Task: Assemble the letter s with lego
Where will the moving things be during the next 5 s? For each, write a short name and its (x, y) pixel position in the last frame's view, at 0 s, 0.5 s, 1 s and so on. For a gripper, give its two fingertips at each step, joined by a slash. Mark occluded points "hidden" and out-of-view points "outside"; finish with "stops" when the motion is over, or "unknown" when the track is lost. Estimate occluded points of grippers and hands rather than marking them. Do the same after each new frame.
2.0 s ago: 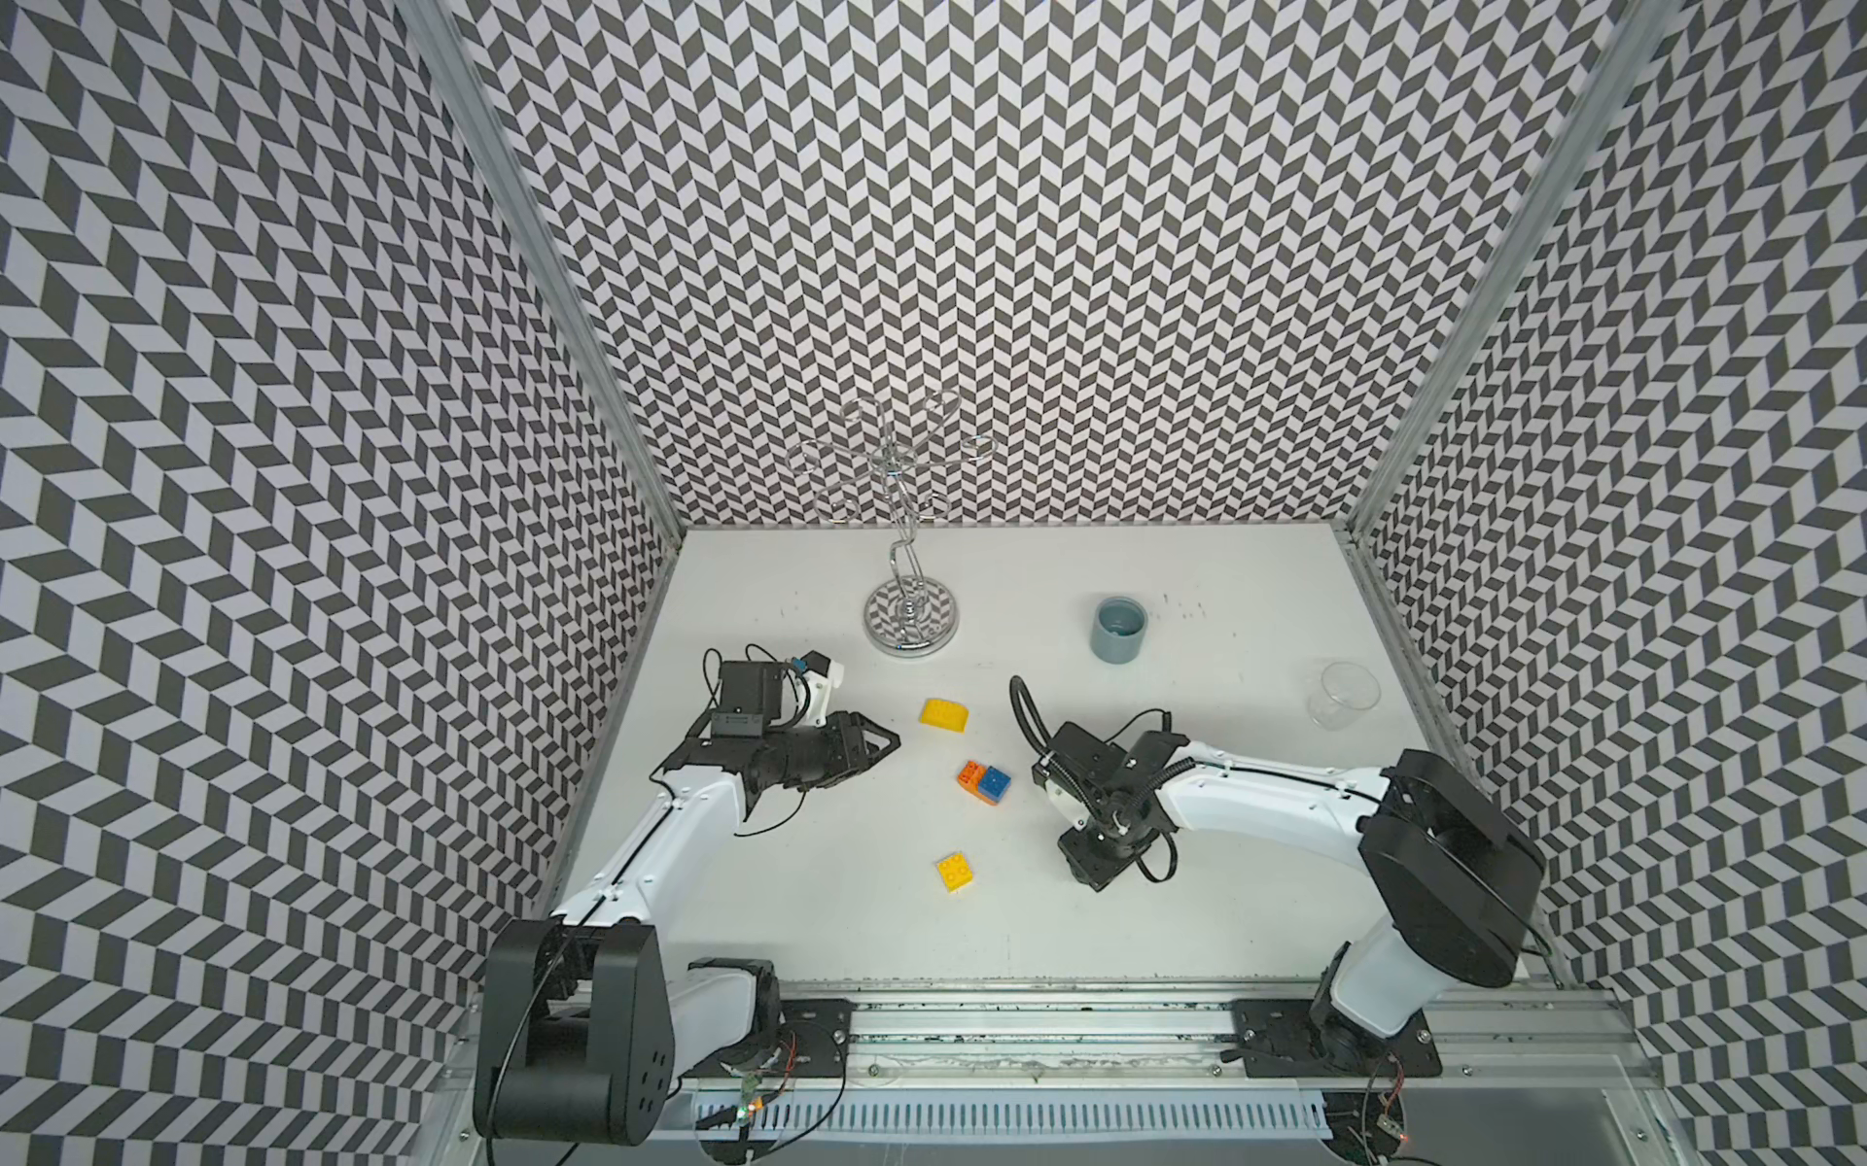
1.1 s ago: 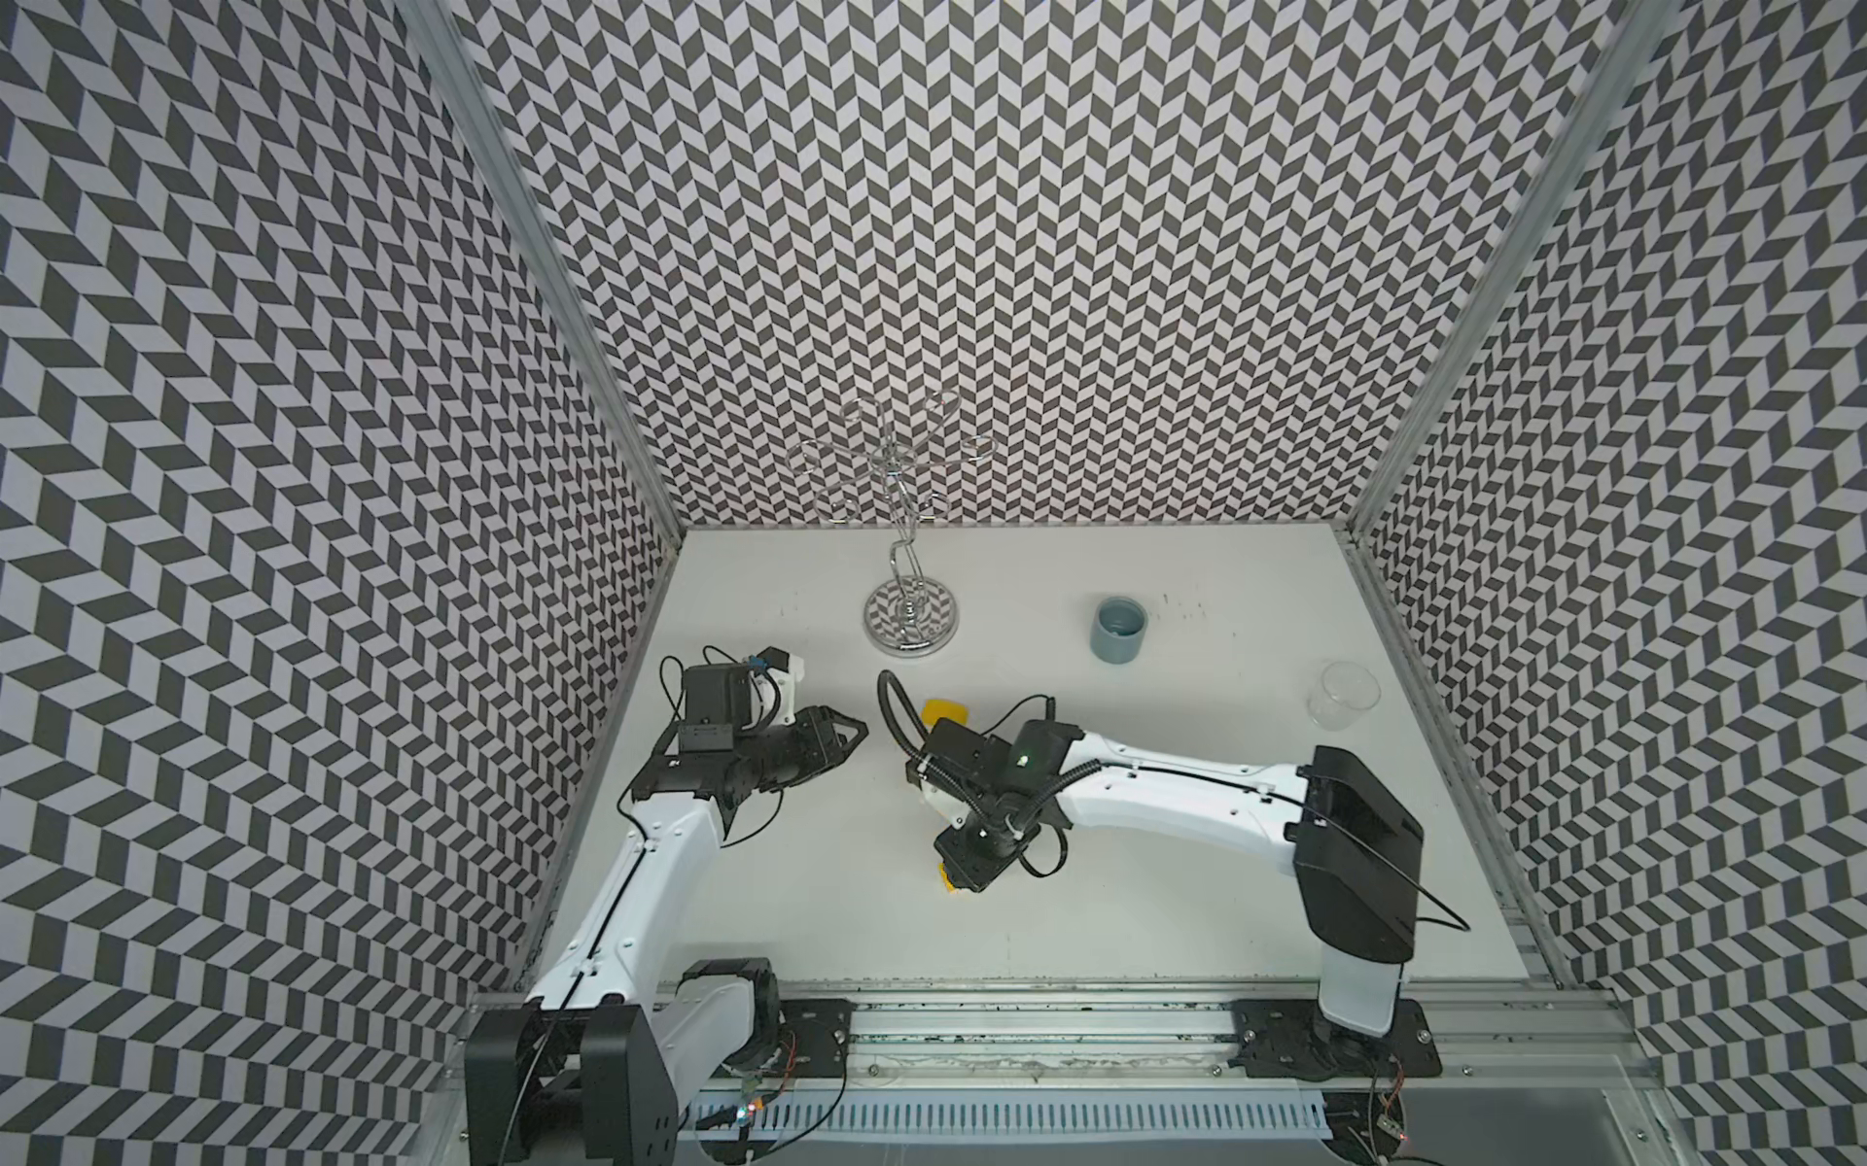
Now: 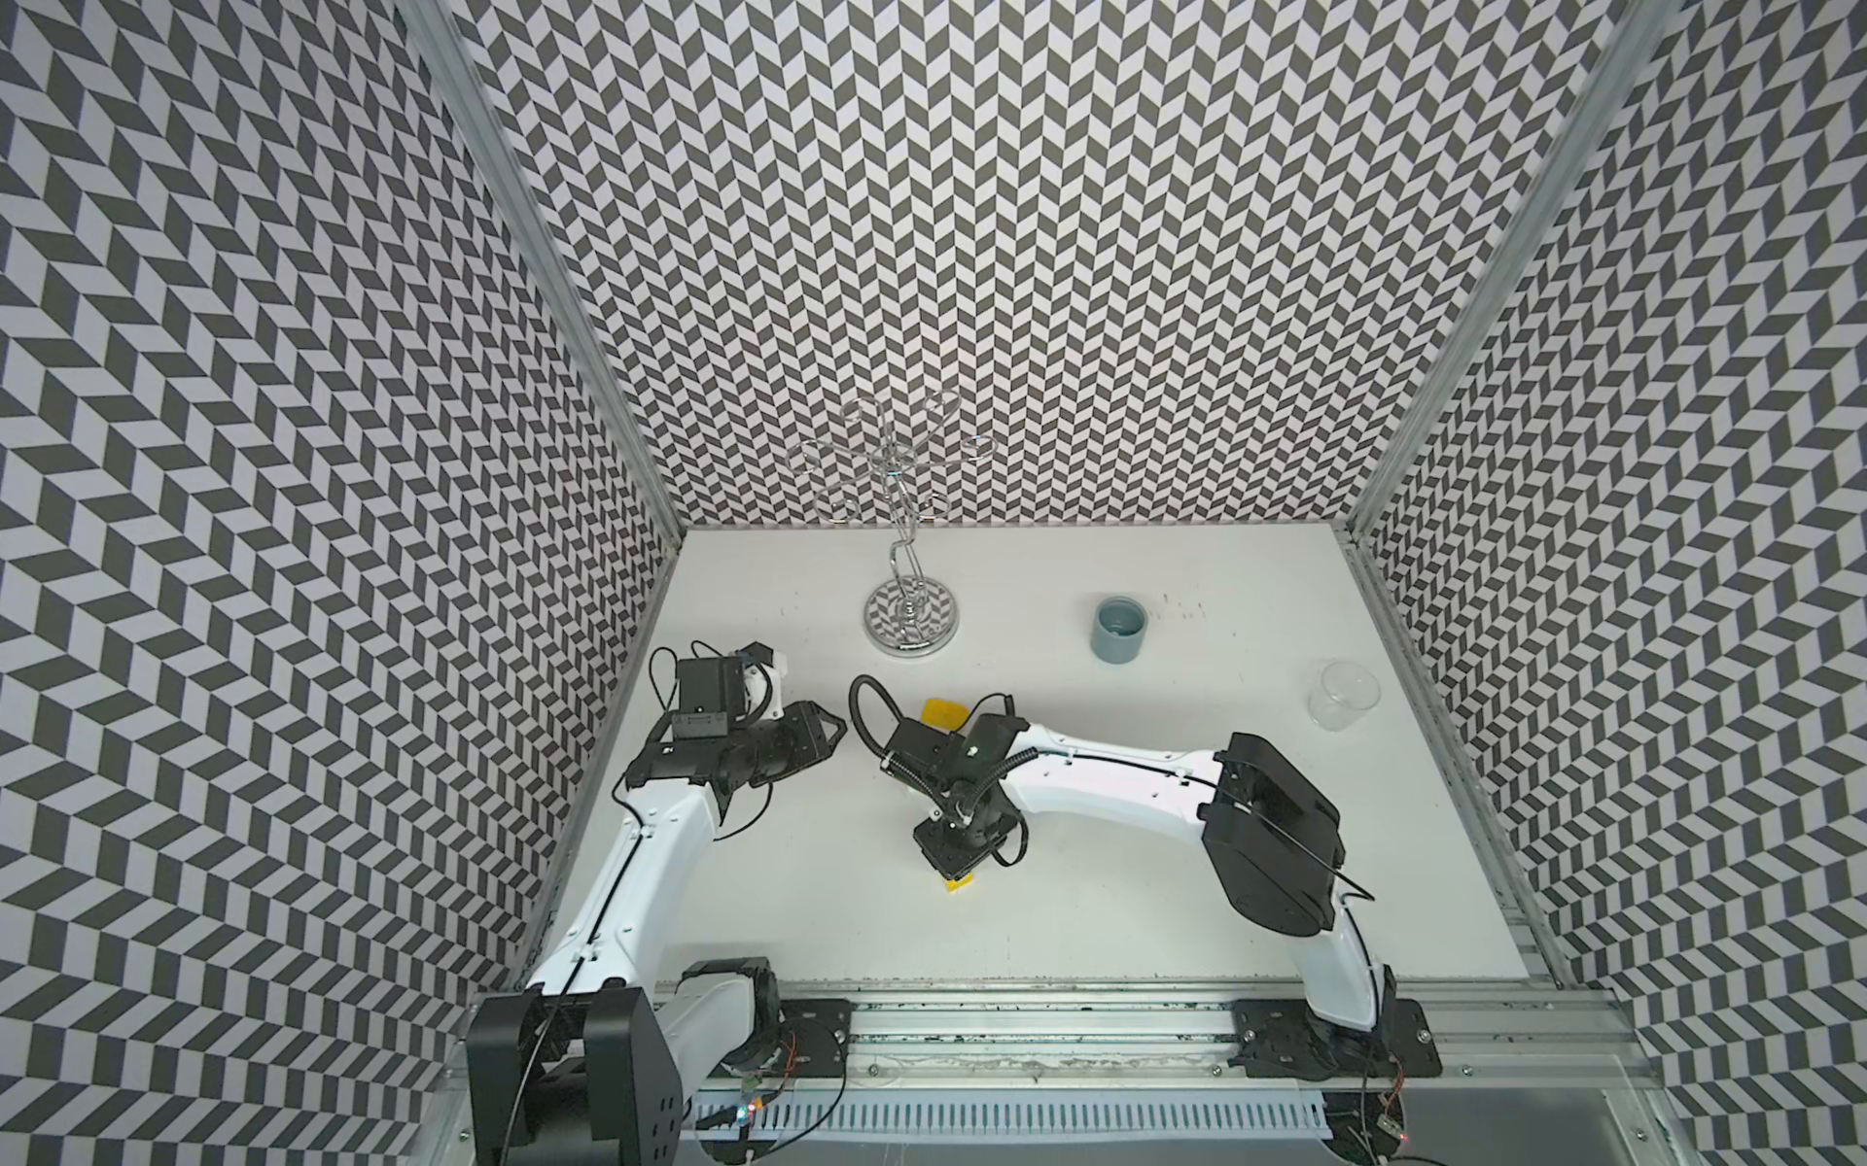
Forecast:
small yellow lego brick: (954, 872) (954, 872) (954, 872) (954, 872) (952, 874) (951, 874) (951, 874) (963, 867) (1021, 832) (1079, 796) (1075, 794)
robot's right gripper: (944, 867)/(964, 852) (939, 864)/(959, 850) (938, 867)/(957, 853) (937, 868)/(956, 854) (931, 868)/(951, 853) (930, 867)/(949, 852) (930, 870)/(948, 853) (933, 865)/(951, 848) (1005, 826)/(1024, 812) (1061, 786)/(1082, 776) (1049, 785)/(1079, 771)

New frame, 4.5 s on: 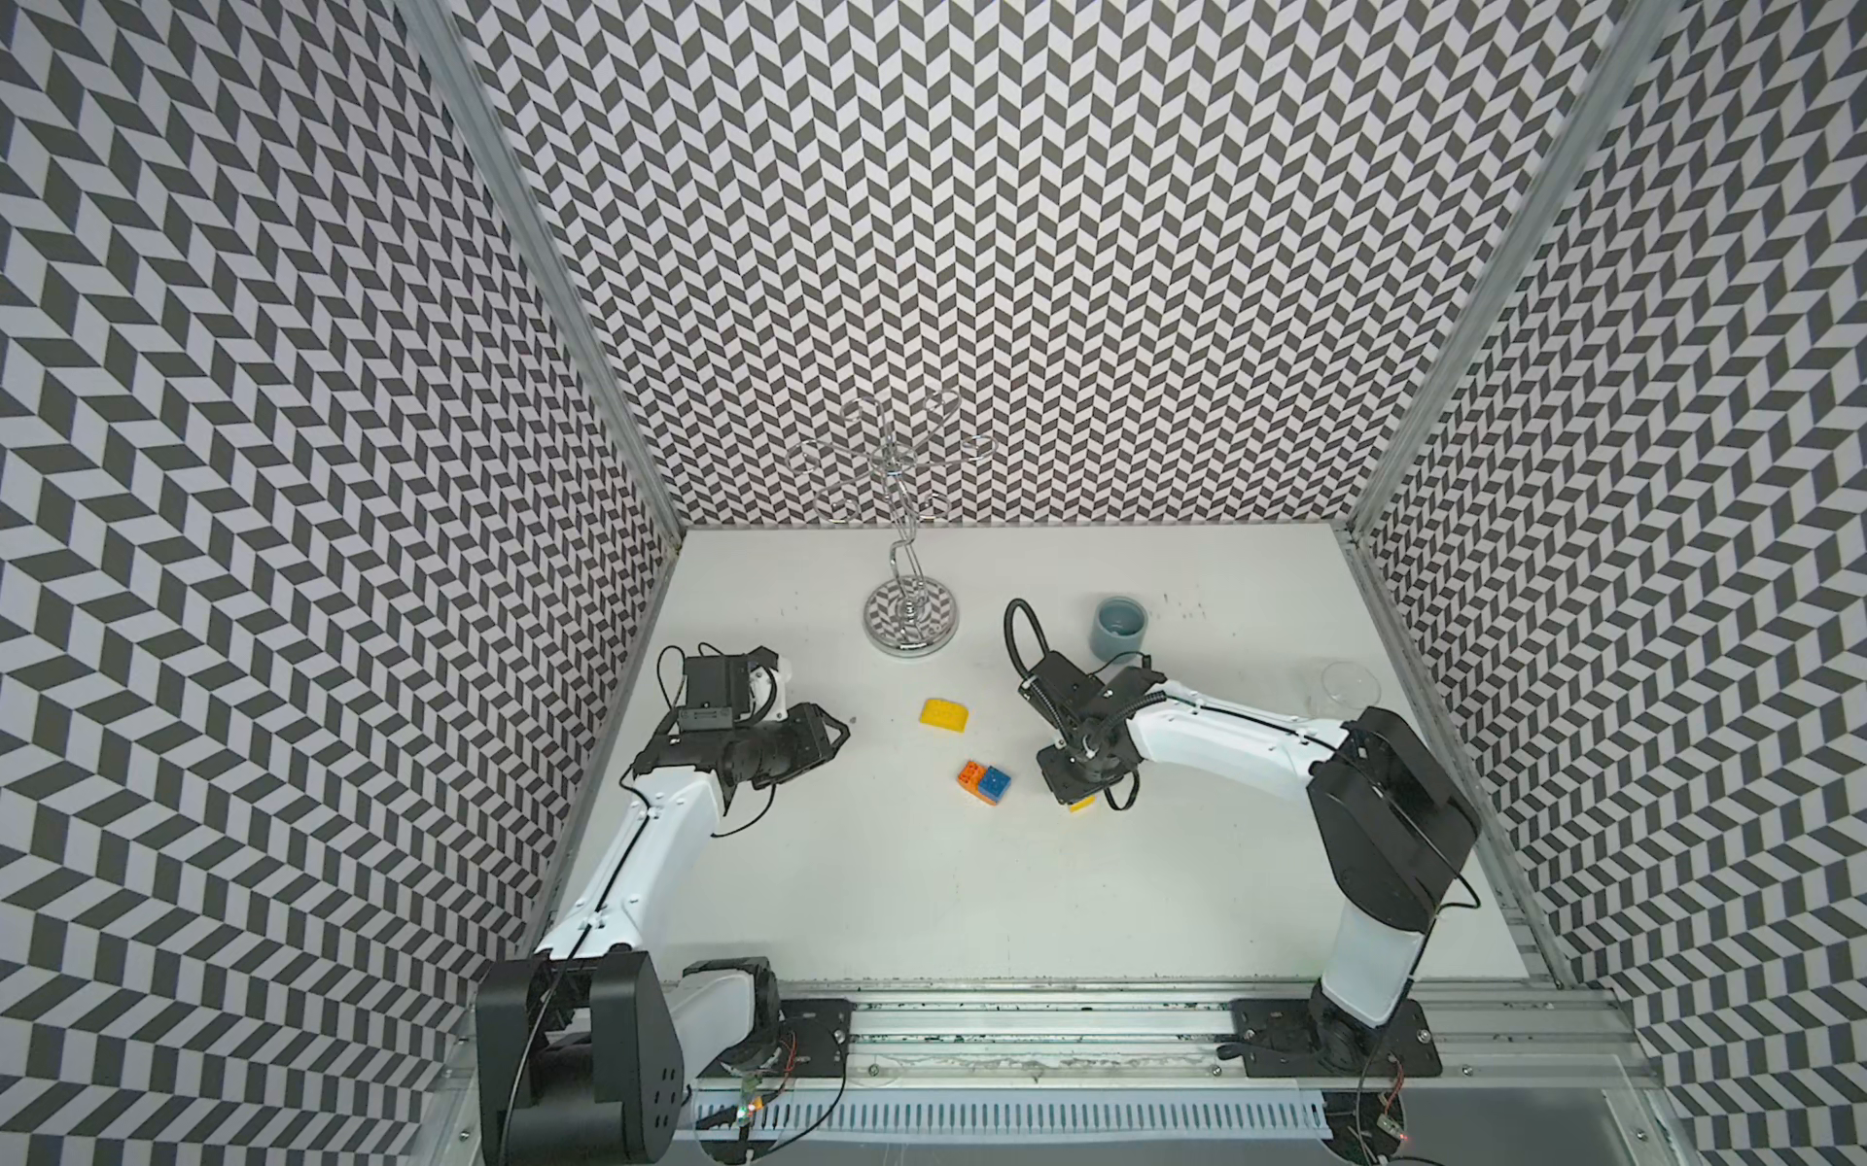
small yellow lego brick: (1079, 796) (1075, 794) (1072, 792) (1068, 790) (1068, 787) (1068, 787) (1068, 787) (1068, 787) (1067, 783) (1065, 777) (1013, 726)
blue lego brick: hidden hidden hidden (1062, 775) (1062, 772) (1062, 772) (1062, 772) (1062, 772) (1059, 768) (1059, 762) (1003, 714)
robot's right gripper: (1061, 786)/(1082, 776) (1049, 785)/(1079, 771) (1056, 795)/(1093, 777) (1062, 772)/(1098, 764) (1068, 799)/(1105, 790) (1060, 810)/(1094, 792) (1057, 805)/(1089, 788) (1059, 810)/(1085, 796) (1059, 799)/(1077, 790) (1060, 794)/(1078, 784) (1004, 741)/(1017, 725)

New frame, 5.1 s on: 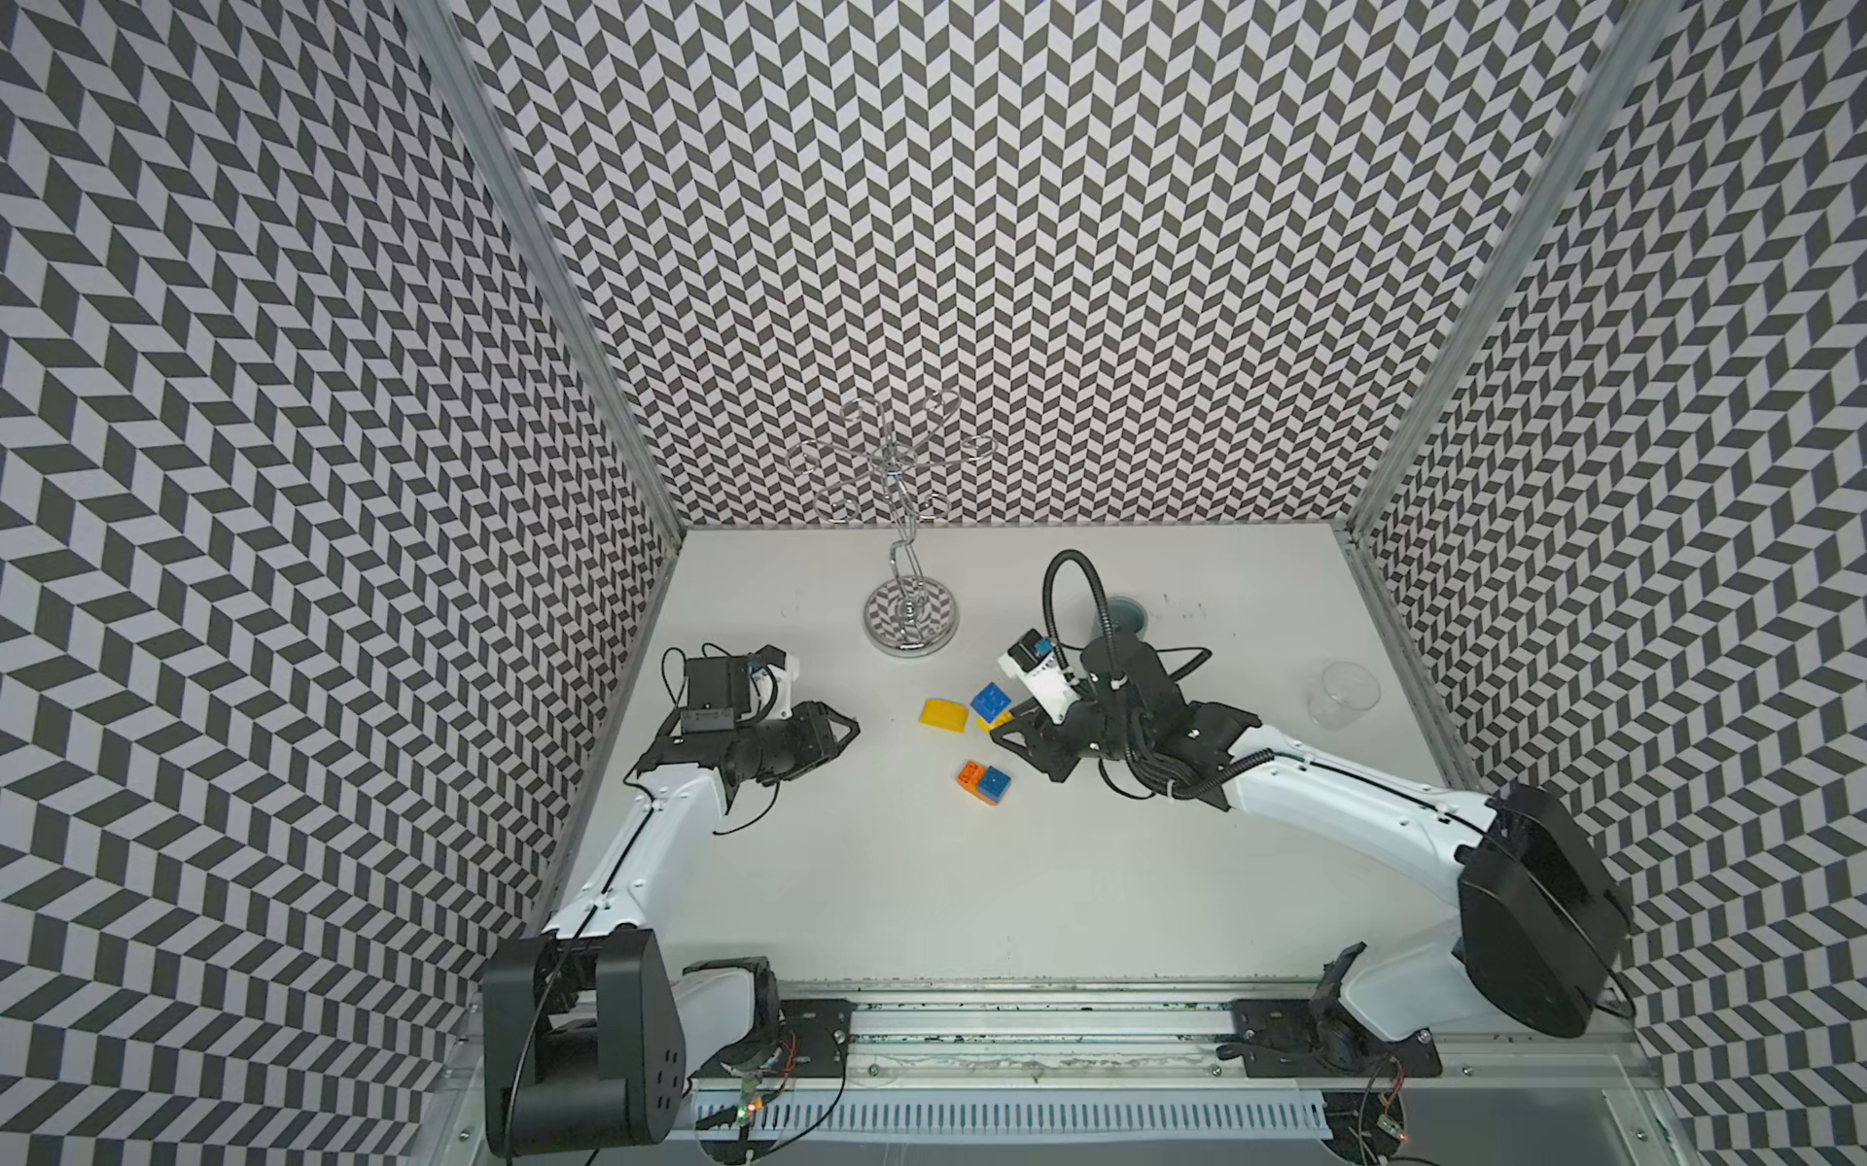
small yellow lego brick: (1001, 714) (971, 758) (982, 762) stops
blue lego brick: (989, 703) (960, 746) (970, 750) stops
robot's right gripper: (993, 736)/(1006, 720) (969, 775)/(981, 757) (981, 786)/(994, 769) stops

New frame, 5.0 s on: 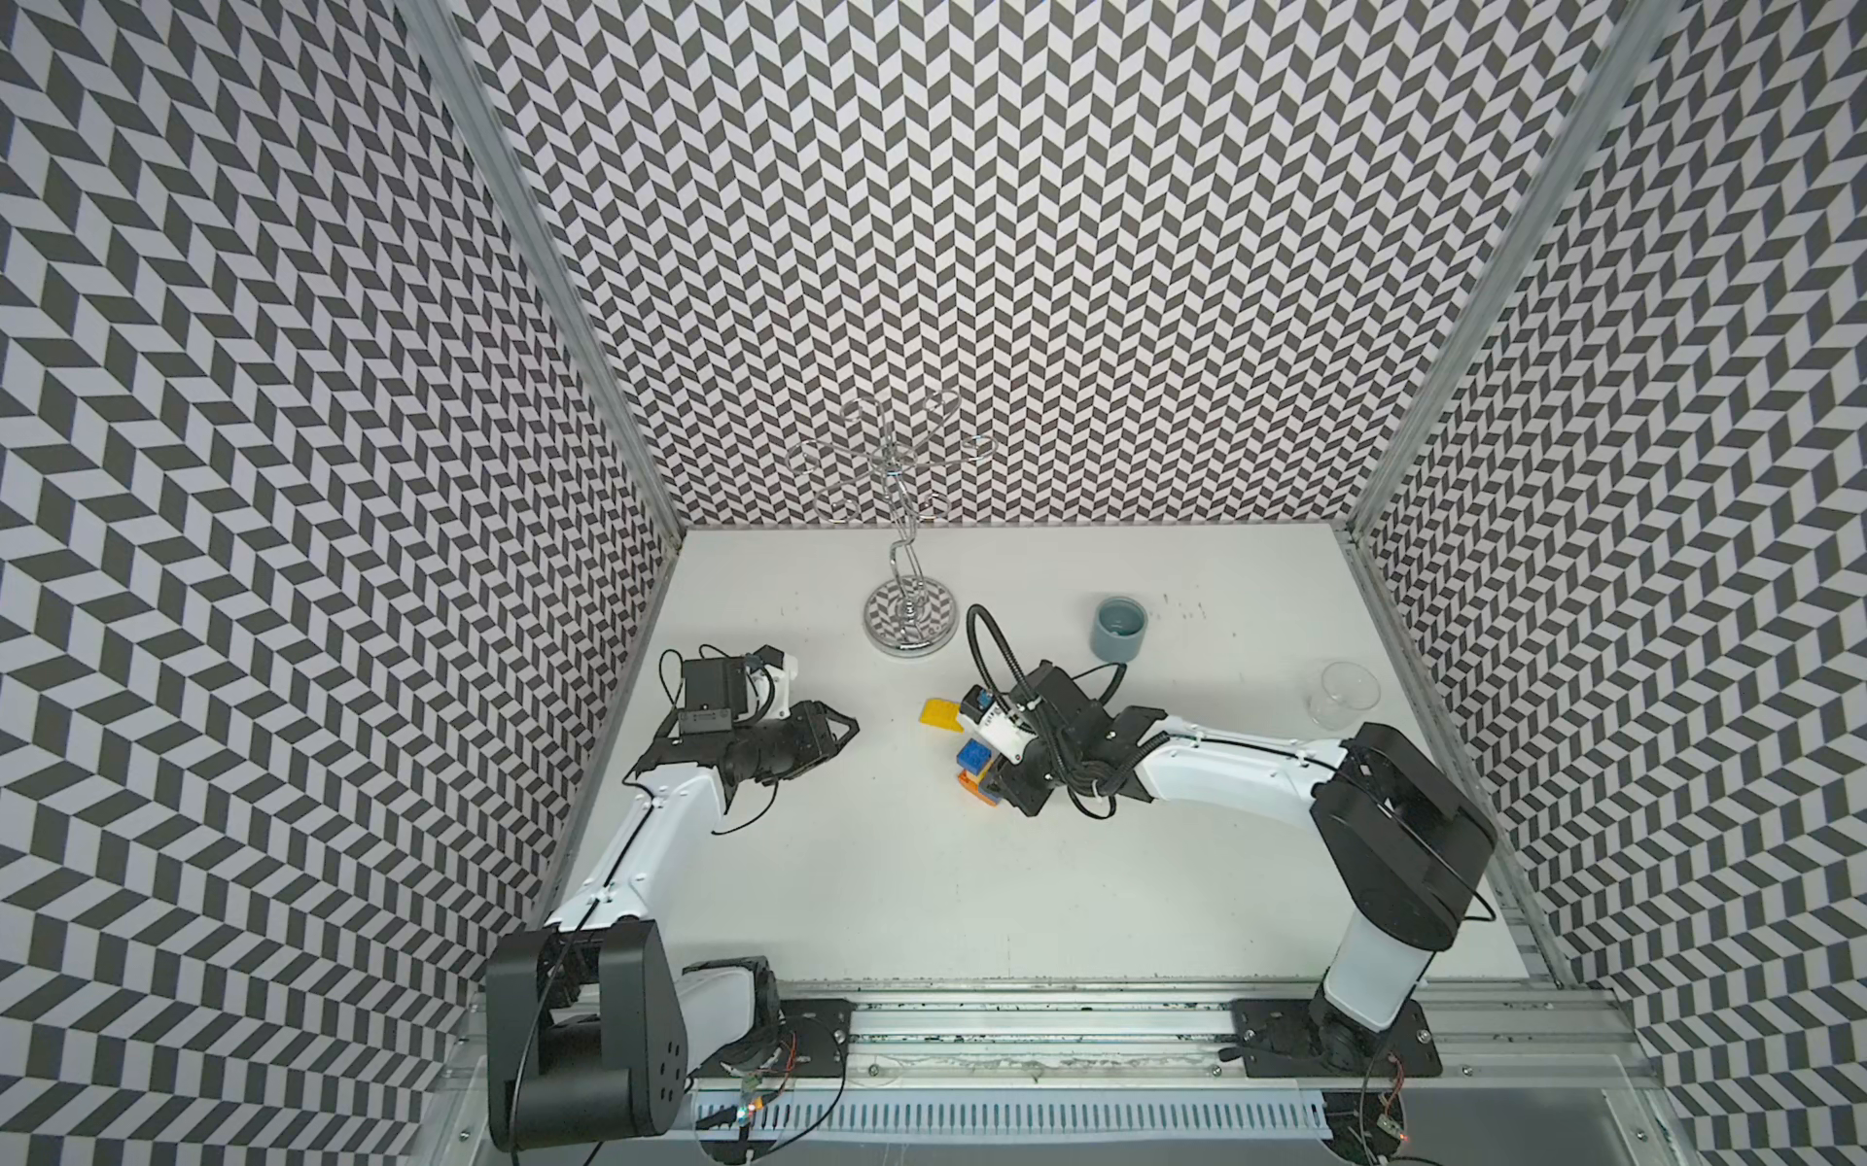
robot's left gripper: (834, 739)/(856, 726) (834, 739)/(856, 726) (834, 739)/(856, 727) (834, 738)/(855, 726) (878, 724)/(906, 712) (865, 722)/(891, 708) (850, 719)/(876, 704) (845, 707)/(874, 695) (901, 683)/(930, 706) (913, 716)/(933, 747) (929, 731)/(942, 758)
robot's right gripper: (986, 785)/(998, 768) (985, 784)/(998, 768) (999, 802)/(1020, 777) (1012, 788)/(1042, 755) (1001, 668)/(1031, 655) (964, 690)/(990, 688) (924, 689)/(947, 686) (909, 718)/(930, 714) (1012, 602)/(1034, 582) (1024, 614)/(1043, 585) (1029, 644)/(1049, 618)

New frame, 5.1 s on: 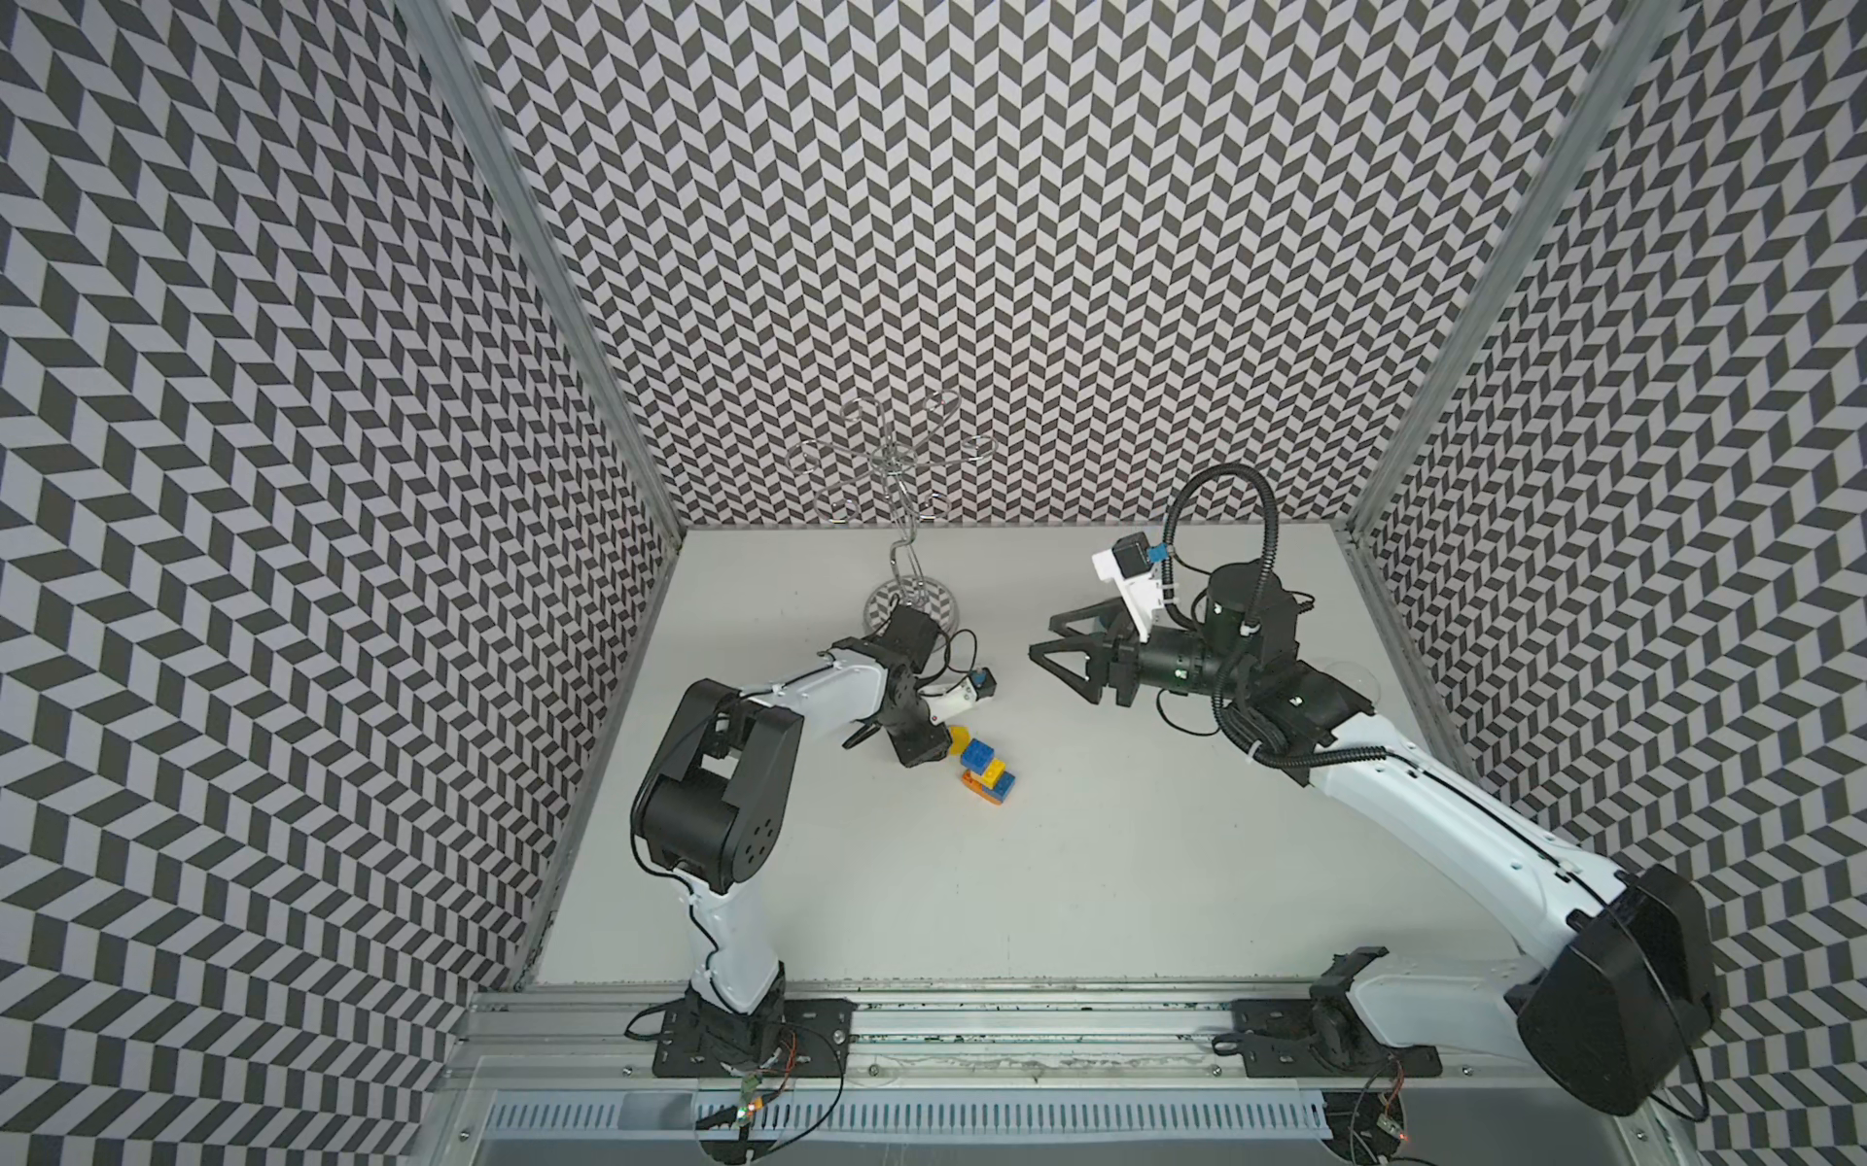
long yellow lego brick: (951, 740) (945, 743) (920, 766) (910, 774) (910, 761) (921, 709) (945, 650) (945, 654) (945, 666) (948, 679) (948, 682)
robot's left gripper: (929, 733)/(941, 756) (924, 743)/(934, 763) (888, 774)/(906, 808) (899, 767)/(913, 793) (900, 774)/(911, 794) (899, 673)/(914, 691) (935, 646)/(944, 668) (937, 647)/(945, 670) (937, 661)/(946, 685) stops
robot's right gripper: (1031, 650)/(1050, 624) (1032, 656)/(1052, 631) (1032, 667)/(1051, 643) (1032, 668)/(1052, 643) (1032, 669)/(1052, 643) (1052, 768)/(1070, 732) (1034, 837)/(1049, 790) (1009, 824)/(1030, 781) (994, 820)/(1012, 785) (981, 803)/(1000, 769) (977, 789)/(995, 758)

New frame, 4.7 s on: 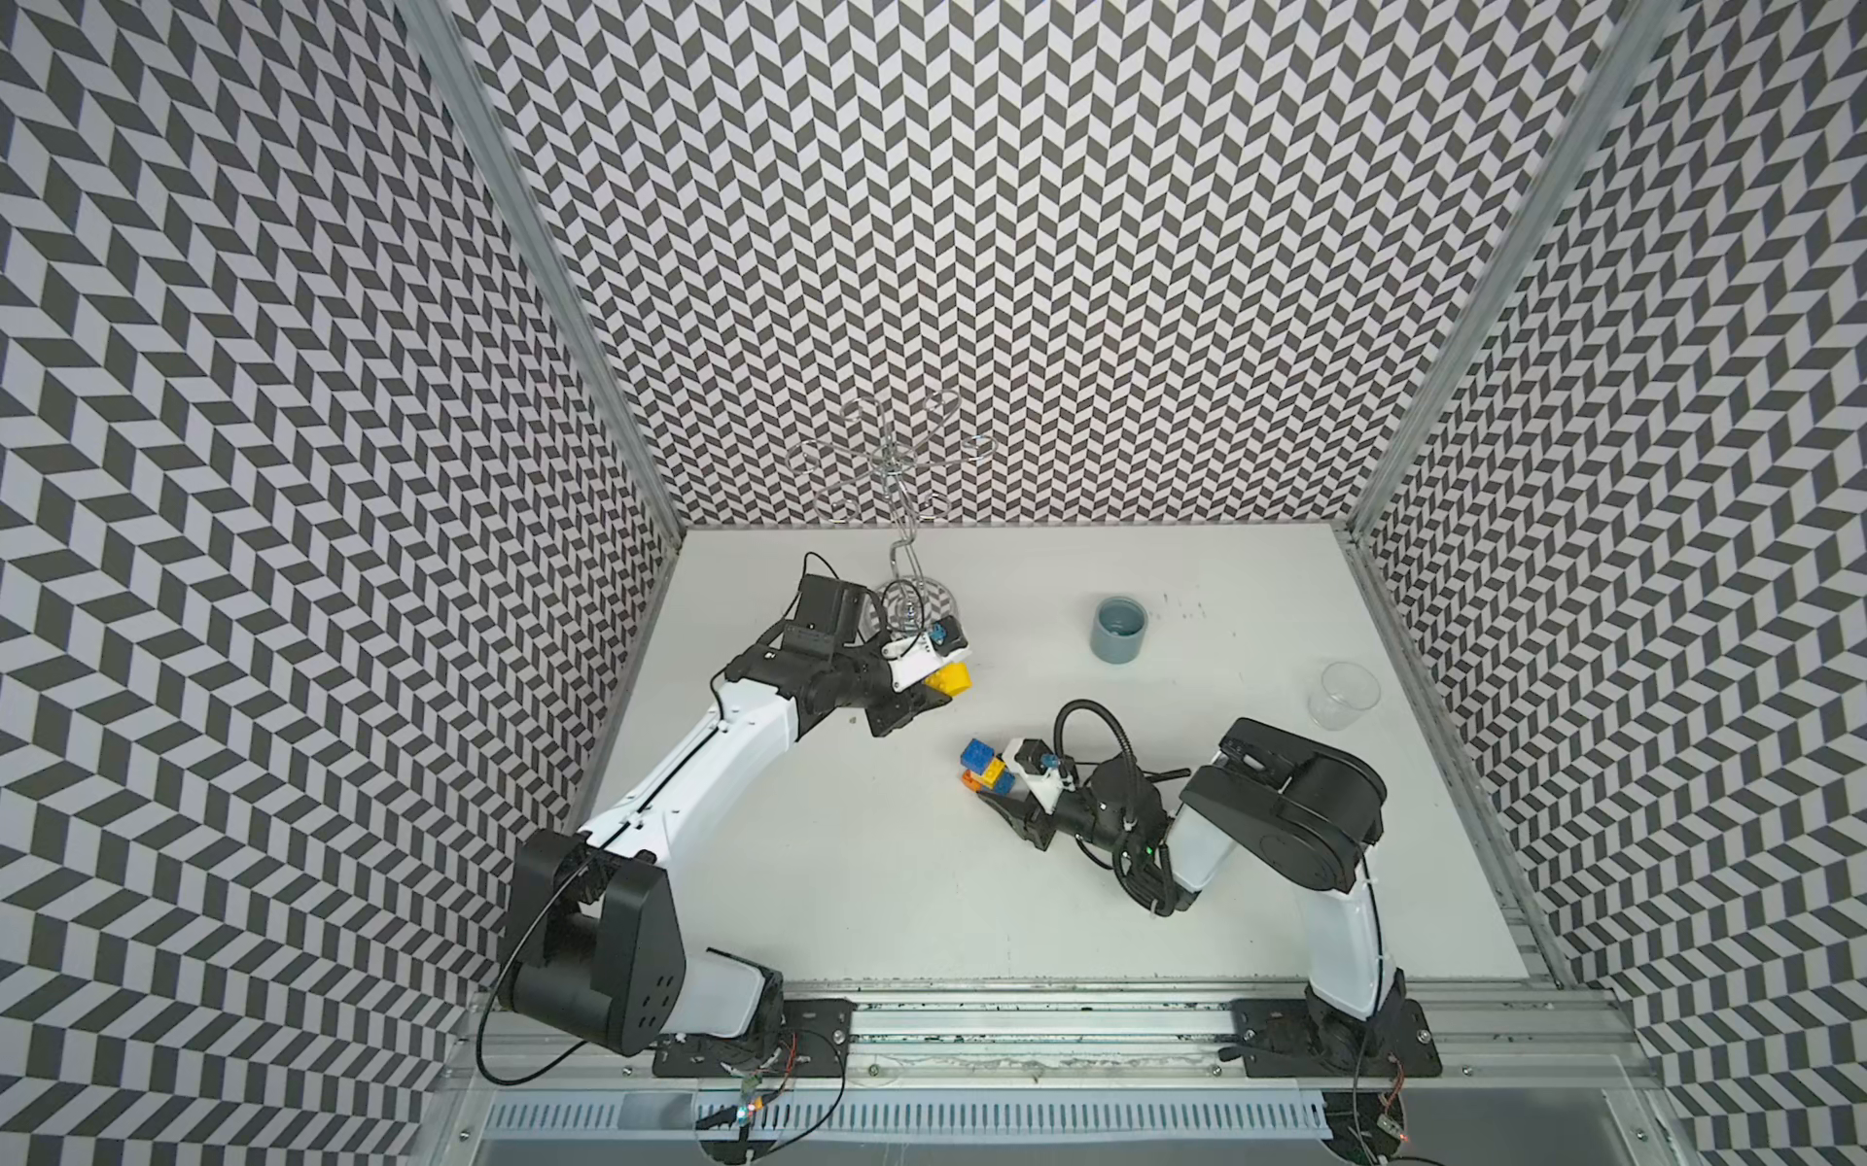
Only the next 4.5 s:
long yellow lego brick: (948, 682) (948, 682) (948, 682) (955, 684) (968, 715) (987, 763) (992, 799) (988, 822) stops
small yellow lego brick: (989, 770) (989, 770) (989, 772) (991, 786) (996, 819) (1000, 839) stops
blue lego brick: (977, 755) (977, 755) (975, 757) (977, 777) (979, 813) (982, 835) stops
orange and blue lego piece: (989, 781) (989, 781) (989, 784) (991, 798) (994, 831) (997, 850) stops
robot's left gripper: (939, 675)/(948, 698) (940, 675)/(948, 699) (940, 675)/(948, 700) (945, 678)/(953, 702) (966, 713)/(972, 738) (979, 754)/(983, 780) (980, 795)/(983, 823) (978, 820)/(978, 848) stops
robot's right gripper: (978, 793)/(997, 761) (978, 788)/(995, 760) (981, 793)/(996, 766) (986, 798)/(997, 777) (999, 856)/(1002, 830) stops

